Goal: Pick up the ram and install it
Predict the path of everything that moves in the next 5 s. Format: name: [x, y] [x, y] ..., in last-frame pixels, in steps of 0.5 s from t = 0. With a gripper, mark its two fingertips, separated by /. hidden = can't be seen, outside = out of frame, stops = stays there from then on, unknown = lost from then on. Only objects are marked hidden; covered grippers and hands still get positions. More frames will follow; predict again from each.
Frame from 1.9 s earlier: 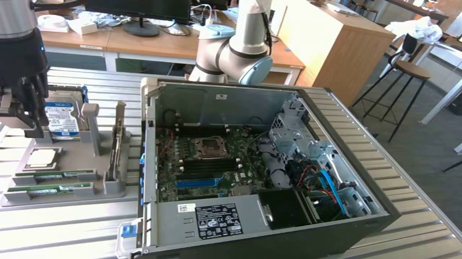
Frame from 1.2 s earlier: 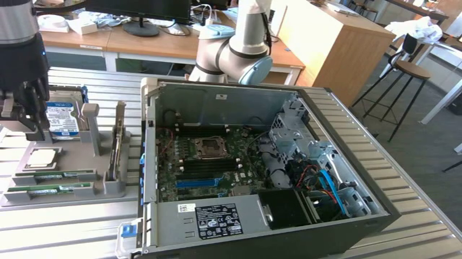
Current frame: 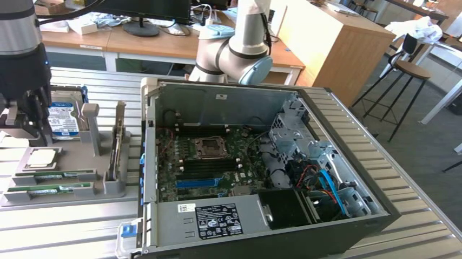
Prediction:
black robot gripper: [38, 145]/[43, 137] [39, 147]/[43, 139] [39, 148]/[43, 140] [39, 148]/[43, 140] [39, 149]/[43, 141] [38, 151]/[42, 142] [38, 152]/[42, 143] [38, 153]/[42, 144] [38, 154]/[42, 146] [39, 156]/[43, 147] [39, 158]/[44, 149]

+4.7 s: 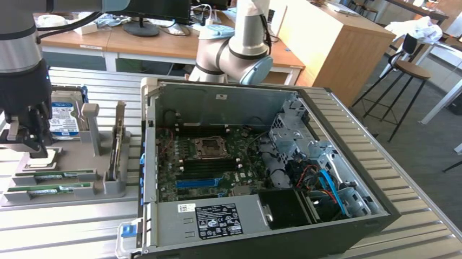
black robot gripper: [39, 157]/[43, 148] [40, 159]/[44, 150] [40, 161]/[45, 152] [41, 163]/[45, 154] [41, 164]/[46, 155] [42, 165]/[46, 156] [42, 166]/[46, 157] [42, 167]/[46, 159] [41, 169]/[46, 160] [42, 172]/[46, 163] [43, 175]/[48, 166]

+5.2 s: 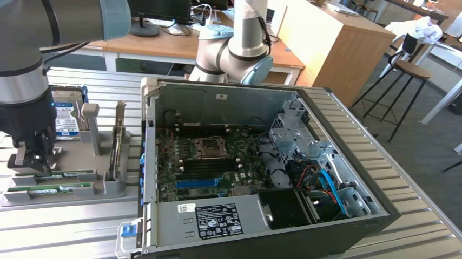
black robot gripper: [43, 176]/[48, 167] [44, 177]/[48, 168] [44, 179]/[49, 170] [45, 180]/[49, 171] [46, 181]/[50, 172] [46, 181]/[50, 172] [48, 181]/[52, 173] [50, 181]/[54, 173] stops

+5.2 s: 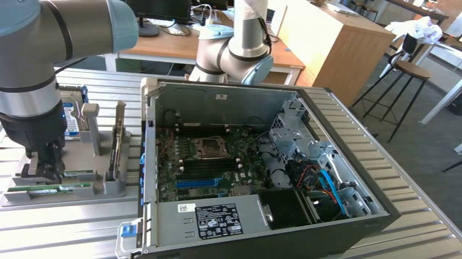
black robot gripper: [53, 183]/[56, 175] [53, 184]/[57, 176] [54, 186]/[58, 177] [55, 188]/[58, 179] [55, 188]/[58, 180] [56, 189]/[60, 180] [58, 189]/[62, 180] [59, 189]/[63, 181] stops

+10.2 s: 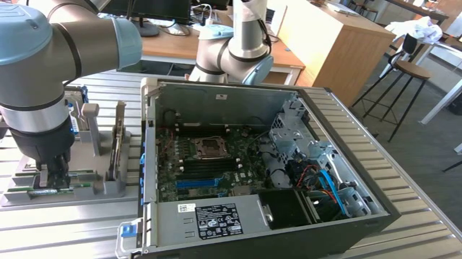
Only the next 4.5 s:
green RAM stick: [50, 190] [50, 190] [50, 190] [50, 189] [49, 187] [48, 185] [46, 181] [45, 178] [41, 173] [39, 167]
black robot gripper: [61, 189]/[61, 186] [61, 189]/[61, 186] [61, 188]/[61, 186] [61, 188]/[61, 186] [59, 185]/[60, 183] [58, 183]/[59, 181] [57, 179]/[58, 177] [56, 176]/[57, 173] [54, 170]/[54, 168] [52, 164]/[52, 162]

